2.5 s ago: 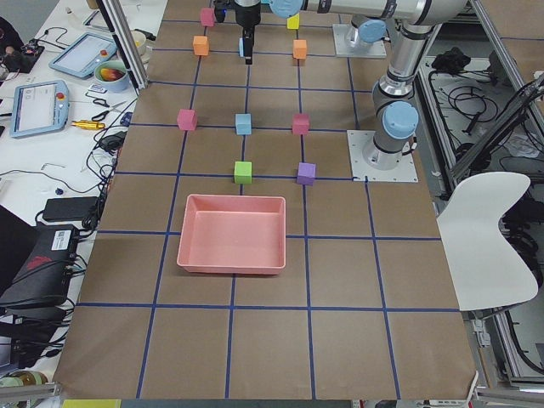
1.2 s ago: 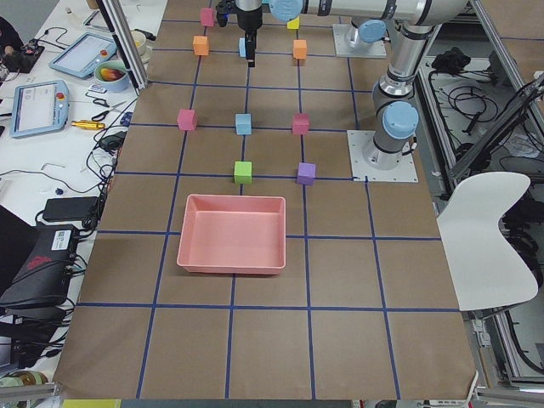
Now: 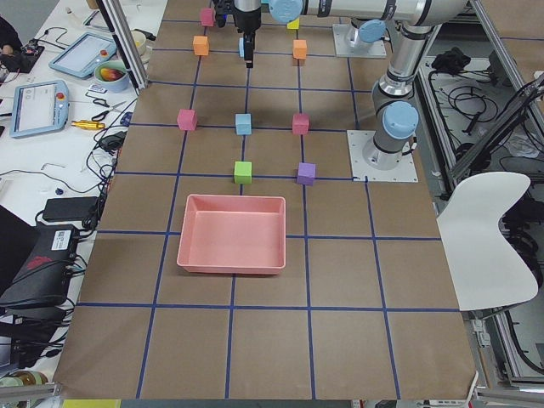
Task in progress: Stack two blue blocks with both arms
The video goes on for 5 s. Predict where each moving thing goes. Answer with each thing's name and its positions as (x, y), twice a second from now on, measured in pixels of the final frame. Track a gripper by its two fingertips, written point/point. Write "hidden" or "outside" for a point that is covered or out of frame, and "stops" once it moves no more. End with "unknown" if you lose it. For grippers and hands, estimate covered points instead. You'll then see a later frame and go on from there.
light blue block: (246, 47) (246, 47) (246, 47) (249, 49) (254, 52) (259, 57) (266, 76) (269, 81) stops
left gripper: (249, 68)/(249, 60) (249, 68)/(249, 60) (248, 68)/(248, 60) (248, 68)/(248, 60) (248, 68)/(248, 60) (248, 68)/(248, 60) (248, 68)/(248, 60) (248, 68)/(248, 60) (247, 83)/(247, 75) (245, 101)/(245, 93) (244, 115)/(244, 107)
right gripper: (246, 50)/(246, 43) (245, 50)/(245, 43) (244, 50)/(244, 43) (245, 52)/(245, 44) (249, 56)/(249, 48) (254, 61)/(254, 53) (261, 81)/(260, 73) (264, 86)/(263, 78) (263, 76)/(262, 68) (261, 64)/(260, 56) (257, 51)/(257, 43)

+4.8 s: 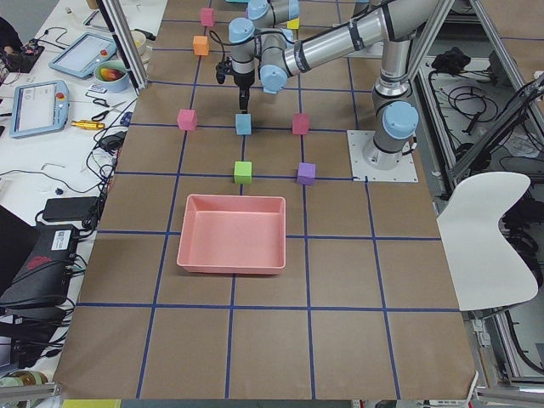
light blue block: (243, 124) (243, 124) (243, 123) (242, 114) (250, 96) (263, 75) (268, 70) stops
left gripper: (244, 113)/(244, 105) (244, 119)/(244, 111) (244, 125)/(244, 117) (243, 118)/(243, 109) (251, 99)/(251, 91) (265, 77)/(265, 70) (270, 73)/(270, 65) (272, 73)/(272, 65) (272, 75)/(272, 66) (267, 71)/(267, 62) (259, 64)/(260, 55)
right gripper: (259, 56)/(259, 48) (254, 41)/(254, 33) (248, 25)/(248, 18) outside outside outside outside outside outside outside outside

